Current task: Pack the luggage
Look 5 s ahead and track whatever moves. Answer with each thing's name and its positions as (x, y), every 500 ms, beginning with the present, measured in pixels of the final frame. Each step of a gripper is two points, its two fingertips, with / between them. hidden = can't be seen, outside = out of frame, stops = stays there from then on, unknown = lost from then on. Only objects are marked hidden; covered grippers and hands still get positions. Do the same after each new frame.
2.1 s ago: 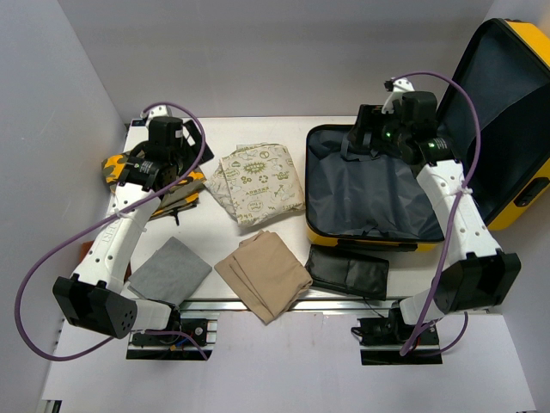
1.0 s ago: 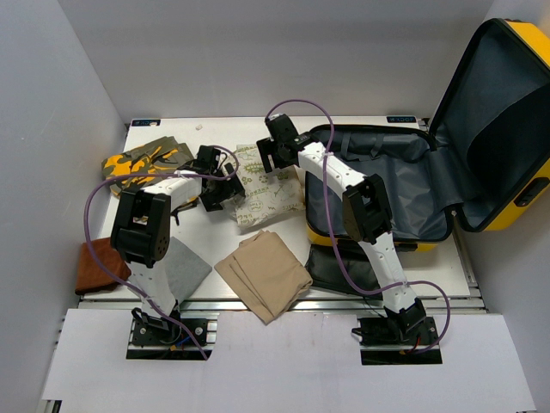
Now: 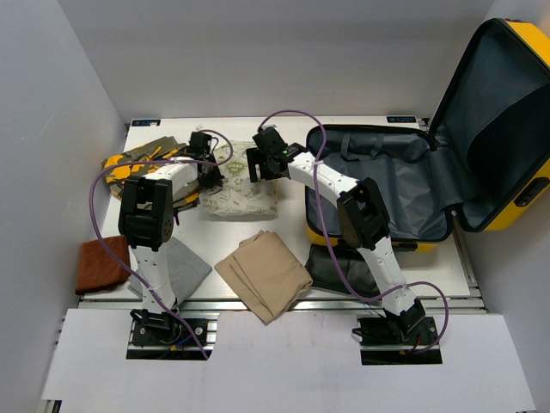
cream cloth with green print: (240, 179) (233, 177) (257, 135) (335, 175) (360, 185) (358, 182) stops
orange camouflage garment: (156, 178) (156, 178) (156, 178) (156, 178) (156, 178) (156, 178) (156, 178) (163, 179) (200, 183) (237, 191) (237, 191)
robot's left gripper: (217, 186)/(218, 185) (214, 183)/(216, 183) (240, 145)/(242, 145) (312, 156)/(313, 157) (340, 185)/(342, 185) (326, 165)/(349, 172) (211, 114)/(241, 108) (167, 177)/(189, 167) (208, 187)/(231, 180) (236, 185)/(261, 178) (177, 217)/(199, 201)
robot's right gripper: (256, 178)/(278, 175) (256, 182)/(259, 182) (269, 135)/(269, 135) (354, 159)/(354, 160) (385, 182)/(385, 182) (378, 172)/(400, 180) (382, 134)/(408, 140) (329, 148)/(354, 145) (319, 151)/(344, 147) (287, 155)/(310, 151) (246, 176)/(267, 170)

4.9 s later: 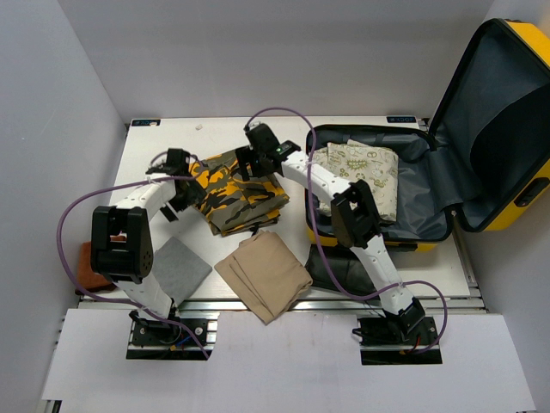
orange camouflage garment: (237, 191) (239, 191) (241, 190) (292, 179) (346, 168) (365, 177) (355, 185) stops
robot's left gripper: (178, 217)/(199, 201) (196, 207)/(216, 192) (211, 191)/(211, 191) (234, 150)/(236, 150) (283, 125)/(284, 125) (359, 167)/(361, 167) (336, 171)/(337, 171) (326, 175)/(328, 175) (315, 161)/(339, 164) (262, 146)/(292, 144) (229, 214)/(258, 212)
robot's right gripper: (246, 176)/(267, 170) (249, 182)/(268, 177) (252, 181)/(252, 181) (267, 146)/(267, 146) (327, 128)/(327, 128) (403, 150)/(403, 150) (381, 174)/(381, 174) (379, 176)/(379, 176) (378, 162)/(405, 168) (334, 176)/(358, 172) (338, 180)/(362, 181)

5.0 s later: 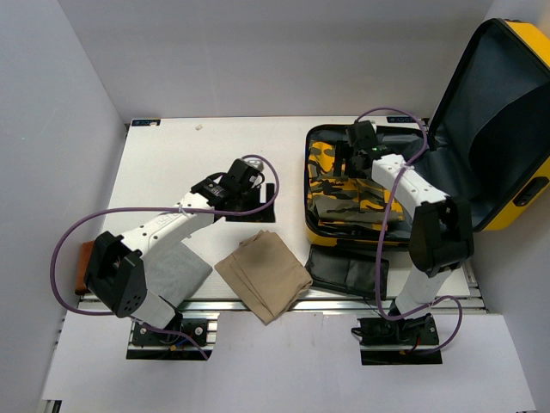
folded tan cloth: (264, 275) (264, 275) (246, 245) (231, 215) (229, 211) (232, 211) (235, 210) (239, 209) (246, 205) (309, 136) (401, 173)
robot's left gripper: (248, 219)/(275, 220) (258, 261)/(283, 262) (239, 234)/(263, 224) (217, 197)/(238, 184) (184, 192)/(207, 181) (190, 213)/(212, 201) (201, 230)/(219, 213) (217, 207)/(222, 202) (230, 195)/(232, 194) (308, 126)/(310, 126) (388, 164)/(390, 164)
robot's right gripper: (341, 173)/(366, 175) (355, 157)/(383, 161) (336, 160)/(363, 160) (287, 162)/(312, 156) (251, 193)/(275, 187) (241, 202)/(258, 187) (237, 198)/(251, 184) (240, 200)/(245, 195) (251, 191)/(251, 191) (327, 131)/(328, 131) (419, 167)/(420, 167)

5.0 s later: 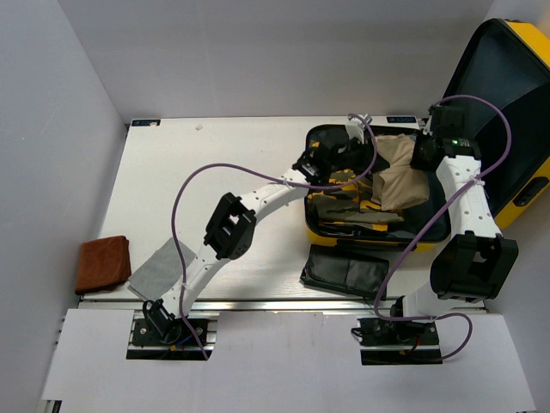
folded tan cloth: (400, 172) (411, 179) (422, 172) (425, 175) (413, 172) (395, 163) (367, 158) (353, 158) (350, 159) (347, 161) (351, 156)
robot's left gripper: (385, 163)/(387, 163) (402, 169)/(403, 169) (407, 163)/(409, 164) (414, 164)/(415, 165) (398, 162)/(400, 163) (376, 145)/(378, 145) (350, 150)/(352, 150) (330, 156)/(332, 155) (330, 155)/(331, 154) (331, 153)/(332, 153) (335, 149)/(337, 148)
robot's right gripper: (417, 165)/(418, 165) (435, 174)/(436, 174) (442, 166)/(443, 166) (449, 166)/(450, 167) (432, 162)/(433, 162) (413, 144)/(414, 144) (376, 138)/(377, 138) (364, 127)/(383, 120) (371, 152)/(392, 158) (370, 163)/(370, 163) (378, 142)/(379, 142)

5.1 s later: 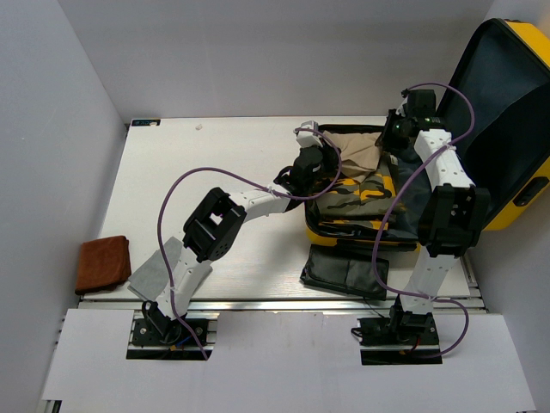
folded tan cloth: (352, 155) (352, 162) (351, 163) (351, 162) (354, 161) (355, 165) stops
folded gray cloth: (170, 274) (170, 274) (170, 274) (170, 274) (170, 274) (170, 274) (170, 274) (170, 274) (178, 257) (230, 212) (247, 203)
robot's left gripper: (335, 149)/(337, 149) (333, 162)/(335, 161) (332, 161)/(334, 161) (335, 160)/(337, 159) (335, 170)/(344, 168) (325, 157)/(350, 157) (262, 153)/(290, 143) (177, 272)/(196, 248) (180, 262)/(196, 242) (229, 213)/(252, 201) (206, 214)/(229, 197)
robot's right gripper: (378, 143)/(379, 144) (372, 154)/(391, 160) (362, 161)/(379, 168) (365, 162)/(366, 162) (370, 159)/(371, 159) (376, 145)/(393, 150) (348, 143)/(371, 142) (342, 160)/(366, 159) (353, 130)/(380, 128) (346, 139)/(371, 136) (268, 160)/(290, 151)

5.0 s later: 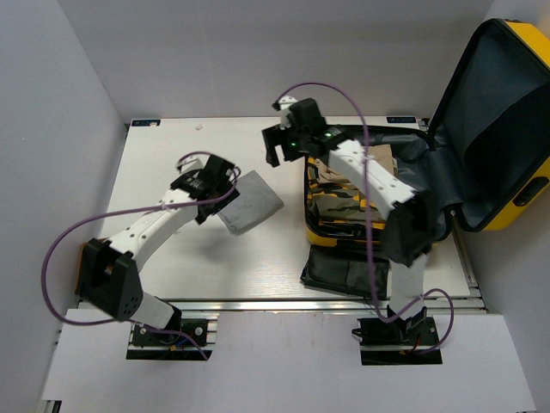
folded gray cloth: (247, 203) (249, 203) (252, 203) (259, 168) (304, 148) (345, 152) (354, 163) stops
robot's left gripper: (206, 215)/(229, 198) (213, 233)/(234, 216) (228, 212)/(229, 212) (243, 183)/(243, 183) (283, 143)/(283, 143) (335, 143)/(335, 143) (330, 154)/(331, 154) (312, 139)/(336, 141) (170, 193)/(194, 174) (108, 255)/(117, 231) (121, 246)/(121, 246)
robot's right gripper: (268, 160)/(290, 151) (254, 188)/(273, 179) (258, 192)/(258, 192) (260, 156)/(261, 156) (314, 133)/(315, 133) (376, 145)/(376, 145) (368, 159)/(384, 160) (376, 137)/(403, 138) (350, 146)/(375, 144) (335, 152)/(361, 148) (334, 154)/(360, 149)

